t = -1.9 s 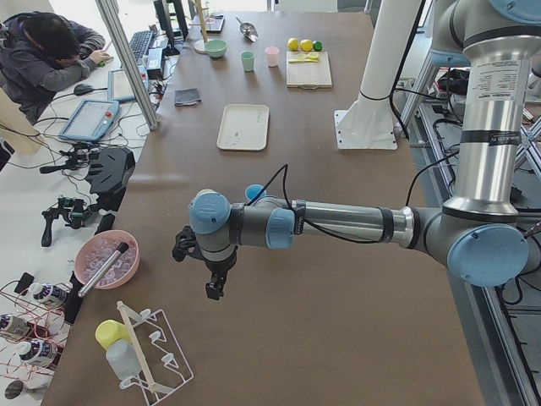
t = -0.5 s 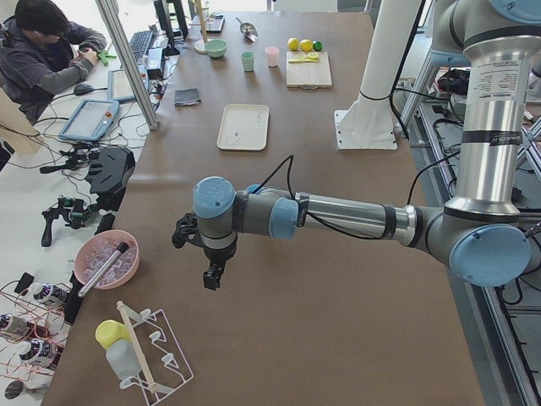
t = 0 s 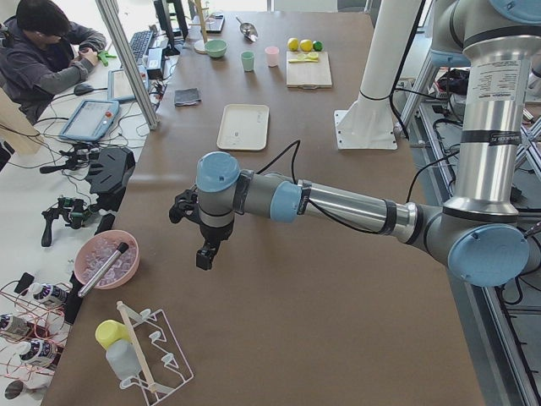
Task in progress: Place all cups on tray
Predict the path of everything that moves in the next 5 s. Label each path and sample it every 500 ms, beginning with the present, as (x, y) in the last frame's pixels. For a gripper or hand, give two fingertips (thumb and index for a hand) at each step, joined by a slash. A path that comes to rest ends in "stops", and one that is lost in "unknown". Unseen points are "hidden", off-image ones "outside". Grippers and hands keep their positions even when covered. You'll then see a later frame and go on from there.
pale yellow cup: hidden hidden (207, 202) (207, 202) (207, 202) (207, 202) (207, 202) (210, 192) (215, 169) (221, 146) (225, 133)
robot's left gripper: (204, 261)/(221, 236) (186, 239)/(206, 216) (181, 239)/(201, 216) (177, 243)/(192, 219) (185, 226)/(195, 204) (193, 216)/(201, 196) (203, 212)/(209, 199) (206, 203)/(206, 202) (208, 171)/(209, 171) (222, 141)/(222, 140) (224, 140)/(225, 137)
robot's right gripper: (271, 0)/outside outside outside (252, 3)/outside (247, 21)/(248, 14) stops

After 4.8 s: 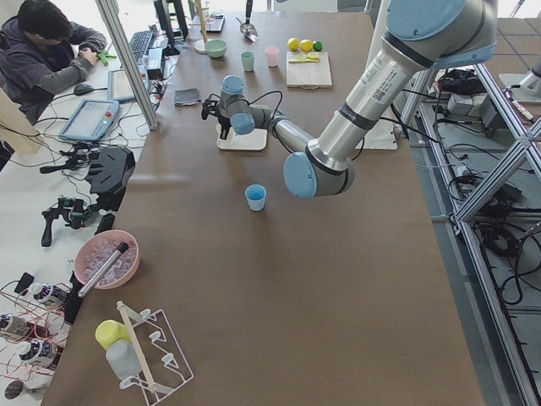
blue cup: (255, 197) (255, 197) (255, 197) (255, 197) (255, 197) (255, 197) (256, 198) (257, 196) (260, 174) (263, 152) (265, 133)
robot's left gripper: (224, 140)/(224, 139) (225, 140)/(227, 132) (222, 137)/(227, 122) (222, 163)/(231, 146) (233, 202)/(243, 185) (241, 215)/(252, 197) (244, 216)/(254, 198) (250, 207)/(253, 202) (249, 182)/(249, 181) (258, 150)/(258, 150) (262, 135)/(262, 135)
robot's right gripper: (248, 25)/(249, 18) (248, 25)/(249, 18) (248, 27)/(249, 19) (250, 35)/(252, 27) stops

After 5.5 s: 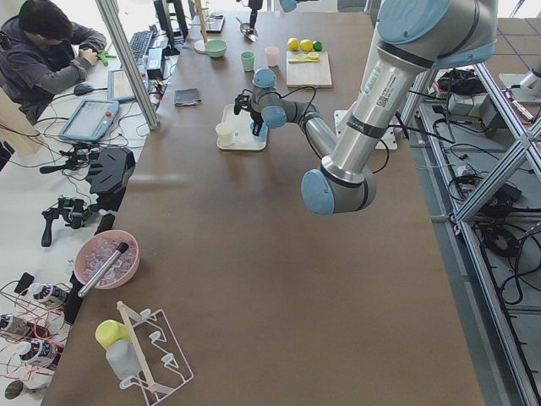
green cup: (248, 61) (248, 61) (248, 61) (248, 61) (248, 61) (248, 61) (247, 61) (245, 61) (243, 67) (240, 84) (237, 101)
robot's left gripper: (256, 136)/(256, 136) (254, 135)/(254, 134) (252, 136)/(253, 132) (241, 137)/(245, 123) (219, 153)/(228, 137) (213, 161)/(223, 144) stops
robot's right gripper: (251, 36)/(253, 29) (251, 36)/(253, 29) (251, 36)/(253, 29) (250, 37)/(251, 30) (246, 49)/(247, 41) (248, 56)/(248, 50) (250, 57)/(250, 55) (245, 57)/(245, 56) (240, 69)/(240, 69) (237, 90)/(237, 89) (239, 98)/(240, 96)

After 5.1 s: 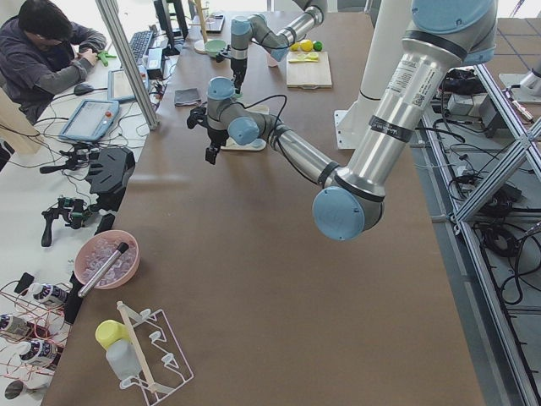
pink cup: (272, 56) (272, 56) (272, 56) (272, 56) (272, 56) (270, 56) (269, 57) (263, 72) (257, 87) (258, 95) (260, 104)
hand on the left: (89, 50)/(95, 53) (89, 50)/(95, 53) (89, 50)/(95, 53) (89, 49)/(95, 53) (86, 49)/(92, 54) (79, 50)/(84, 55) (73, 50)/(77, 56) stops
hand on the right: (79, 53)/(81, 57) (79, 53)/(81, 57) (79, 53)/(81, 57) (80, 53)/(82, 57) (79, 53)/(79, 59) (76, 56)/(74, 65) (74, 58)/(68, 71) stops
robot's right gripper: (239, 98)/(241, 95) (236, 78)/(241, 70) (257, 51)/(258, 43) (271, 47)/(269, 39) (272, 51)/(269, 43) (270, 50)/(270, 48) (267, 49)/(267, 49) (259, 57)/(259, 57) (259, 83)/(260, 83) (261, 98)/(262, 98) (261, 100)/(262, 98)

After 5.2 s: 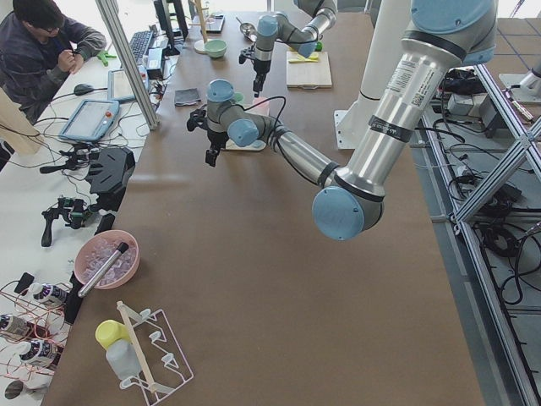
robot's left gripper: (212, 166)/(222, 149) (202, 178)/(213, 161) (188, 224)/(205, 203) (227, 290)/(238, 262) (252, 310)/(258, 279) (251, 306)/(256, 275) (246, 306)/(252, 275) stops
robot's right gripper: (257, 98)/(259, 92) (240, 69)/(245, 60) (242, 29)/(243, 19) (261, 16)/(261, 8) (268, 17)/(269, 9) (268, 17)/(268, 9) (272, 16)/(272, 9) stops

